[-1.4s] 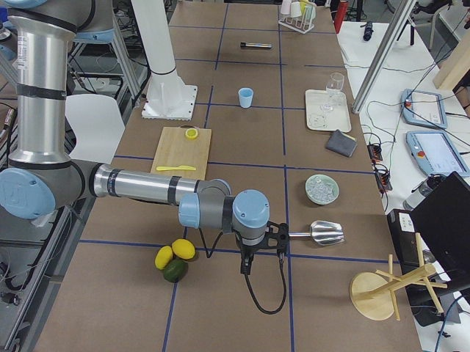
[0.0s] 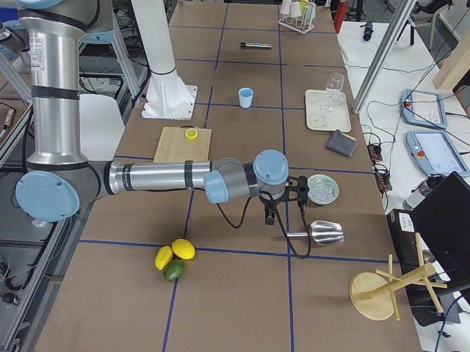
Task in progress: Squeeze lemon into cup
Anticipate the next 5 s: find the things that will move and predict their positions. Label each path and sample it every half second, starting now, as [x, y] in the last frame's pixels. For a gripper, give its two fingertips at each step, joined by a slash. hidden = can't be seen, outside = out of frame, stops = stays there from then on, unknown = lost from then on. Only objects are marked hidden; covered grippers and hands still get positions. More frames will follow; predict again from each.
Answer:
robot's left gripper: outside outside/[282, 2] [289, 1]/[286, 7] [288, 8]/[286, 13] [286, 16]/[284, 21] stops
robot's right gripper: [272, 193]/[271, 219] [272, 161]/[269, 182] [255, 138]/[250, 157] [231, 130]/[225, 147] [211, 128]/[206, 144] [204, 123]/[200, 137] [198, 123]/[193, 136] [196, 125]/[192, 138] [195, 127]/[191, 140] stops

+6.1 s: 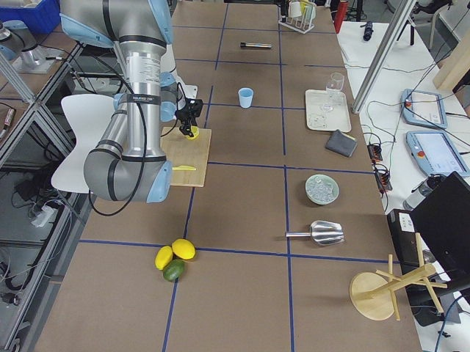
lemon slice: [193, 131] [194, 129] [203, 122] [216, 112] [231, 101] [243, 91] [245, 92] [247, 92] hidden hidden hidden
robot's left gripper: [286, 18]/[284, 22] [287, 17]/[284, 22] [287, 18]/[284, 22] [287, 18]/[284, 23] [287, 18]/[284, 23] [287, 19]/[284, 24] [287, 19]/[284, 24] [287, 19]/[284, 24] [287, 20]/[284, 25] [283, 28]/[280, 34] [278, 31]/[276, 38]
robot's right gripper: [195, 128]/[193, 137] [197, 125]/[194, 134] [205, 120]/[202, 129] [221, 106]/[218, 113] [240, 93]/[237, 100] [248, 85]/[245, 92] [248, 87]/[245, 94] [249, 86]/[245, 94] [249, 82]/[244, 94] [251, 83]/[246, 95] [266, 89]/[263, 102]

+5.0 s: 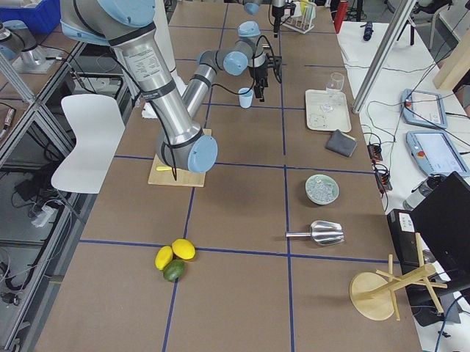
metal muddler with black tip: [256, 45] [256, 45] [256, 45] [256, 45] [256, 45] [256, 45] [256, 45] [256, 45] [256, 43] [260, 39] [270, 32]
robot's left gripper: [278, 31]/[276, 38] [274, 31]/[272, 39] [270, 36]/[269, 43] [267, 39]/[266, 47] [266, 40]/[265, 48] [266, 40]/[264, 48] [265, 42]/[263, 49] [264, 43]/[262, 50] [263, 47]/[262, 49] [264, 43]/[263, 45] [277, 32]/[276, 35]
robot's right gripper: [265, 88]/[262, 102] [286, 103]/[285, 118] [295, 129]/[299, 147] [298, 144]/[303, 165] [298, 145]/[303, 166] [298, 145]/[303, 166] [298, 146]/[303, 167] [298, 146]/[303, 167] [297, 146]/[302, 167] [296, 146]/[300, 167] [295, 149]/[299, 171]

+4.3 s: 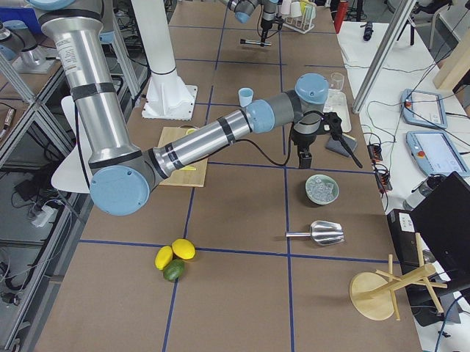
metal muddler with black tip: [256, 43] [265, 35] [275, 28] [275, 33] [274, 38] [269, 41] [263, 44] [257, 47] [254, 56] [251, 65] [249, 74]
robot's left gripper: [263, 45]/[262, 47] [270, 38]/[269, 40] [284, 25]/[284, 28] [291, 21]/[290, 23] [282, 32]/[281, 33] [269, 37]/[269, 38] [265, 35]/[265, 37] [261, 38]/[260, 40] [256, 50]/[255, 53] [255, 58]/[253, 60] [254, 64]/[252, 67]
robot's right gripper: [297, 146]/[302, 167] [295, 147]/[300, 169] [295, 150]/[299, 172] [293, 148]/[297, 170] [291, 148]/[295, 170] [289, 150]/[292, 172] [287, 152]/[290, 174] [287, 154]/[290, 176] [287, 156]/[290, 178] [287, 158]/[290, 180] [287, 160]/[290, 182]

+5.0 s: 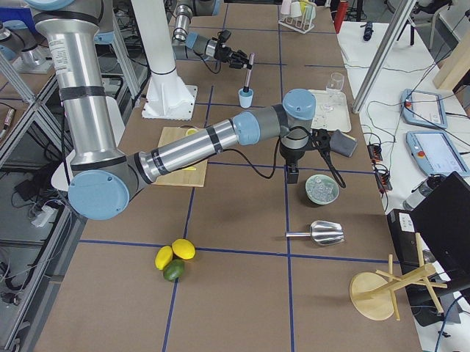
metal muddler with black tip: [249, 73] [248, 78] [248, 80] [248, 82] [248, 81] [248, 73] [251, 64] [256, 55] [259, 49] [262, 43] [264, 37]
robot's left gripper: [254, 64]/[252, 67] [253, 68]/[251, 71] [252, 74]/[251, 77] [252, 76]/[251, 79] [252, 73]/[250, 76] [253, 65]/[251, 68] [257, 54]/[254, 56] [261, 46]/[258, 48] [267, 42]/[264, 44] [277, 33]/[274, 35] [272, 34]/[269, 36]

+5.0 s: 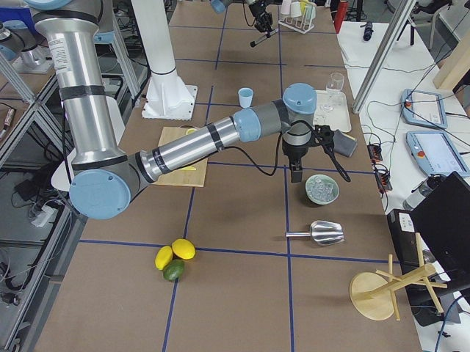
metal muddler with black tip: [264, 37] [262, 36] [260, 34] [260, 36] [260, 38] [259, 39] [258, 41] stops
robot's left gripper: [272, 34]/[269, 37] [269, 34]/[268, 37] [268, 35]/[267, 38] [267, 36]/[266, 38] [266, 39]/[266, 42] [266, 41]/[266, 43] [265, 43]/[265, 46] [264, 43]/[263, 46] [266, 38]/[265, 47] [272, 33]/[271, 41] [283, 16]/[281, 24]

